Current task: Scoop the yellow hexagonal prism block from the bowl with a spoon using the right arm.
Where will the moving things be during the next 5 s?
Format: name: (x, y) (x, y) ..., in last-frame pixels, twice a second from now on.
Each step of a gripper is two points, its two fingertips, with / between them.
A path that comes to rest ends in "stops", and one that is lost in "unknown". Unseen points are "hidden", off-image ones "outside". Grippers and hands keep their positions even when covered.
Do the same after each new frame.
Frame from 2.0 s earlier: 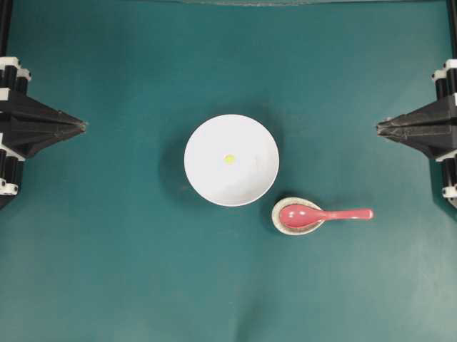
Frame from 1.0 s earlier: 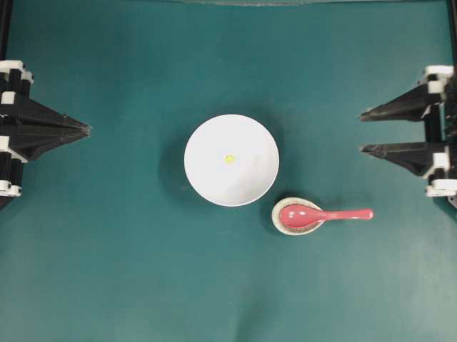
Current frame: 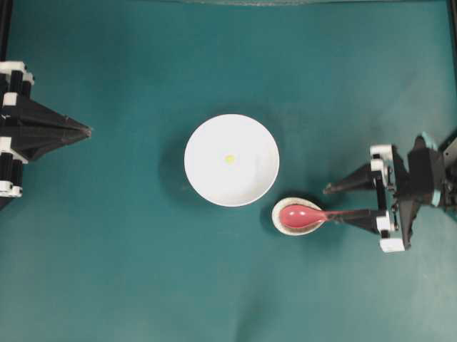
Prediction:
red spoon: (322, 215) (322, 215) (322, 215) (322, 215) (322, 215) (317, 201) (312, 187) (285, 159) (271, 150) (269, 150) (268, 155)
robot's right gripper: (333, 224)/(330, 182) (333, 238)/(329, 197) (334, 236)/(331, 196) (335, 235)/(332, 195) (334, 228)/(332, 203) (336, 229)/(333, 202) (324, 201)/(324, 174) (295, 171)/(297, 144) (282, 156)/(285, 132) (275, 156)/(278, 132) (278, 165)/(280, 141)

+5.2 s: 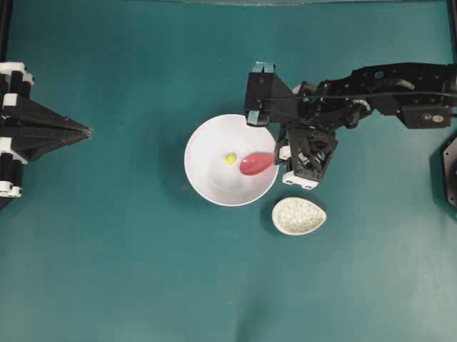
red spoon: (267, 160) (254, 165) (254, 164) (258, 161) (250, 159) (240, 160) (245, 156) (241, 156) (238, 158) (230, 157) (216, 154)
white bowl: (231, 160) (219, 159) (214, 158) (209, 159) stops
yellow hexagonal block: (230, 159) (216, 158) (212, 157) (211, 158) (211, 158) (211, 158) (211, 158) (211, 158) (211, 158) (203, 157) (189, 156)
robot's right gripper: (276, 168)/(278, 145) (260, 173)/(262, 149) (263, 173)/(265, 149) (269, 168)/(270, 143) (264, 167)/(265, 141) (246, 167)/(247, 141) (258, 161)/(260, 135) (252, 161)/(254, 136) (253, 163)/(255, 138) (244, 163)/(247, 139) (230, 162)/(232, 138)

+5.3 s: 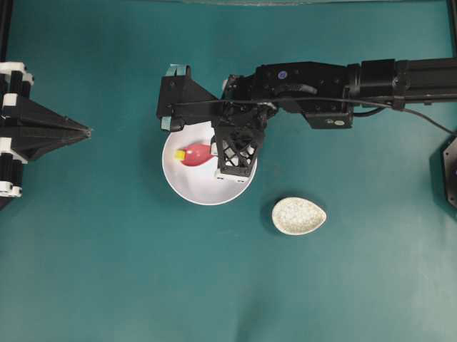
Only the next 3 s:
red spoon: (207, 152) (204, 151) (201, 147) (198, 141) (198, 134) (212, 124) (228, 116)
yellow hexagonal block: (180, 155) (183, 154) (182, 150) (176, 144) (173, 136) (187, 124) (201, 117)
robot's right gripper: (218, 159)/(221, 135) (215, 159)/(218, 134) (209, 154)/(213, 129) (205, 150)/(209, 124) (208, 143)/(212, 116) (229, 134)/(233, 105) (243, 129)/(247, 100)

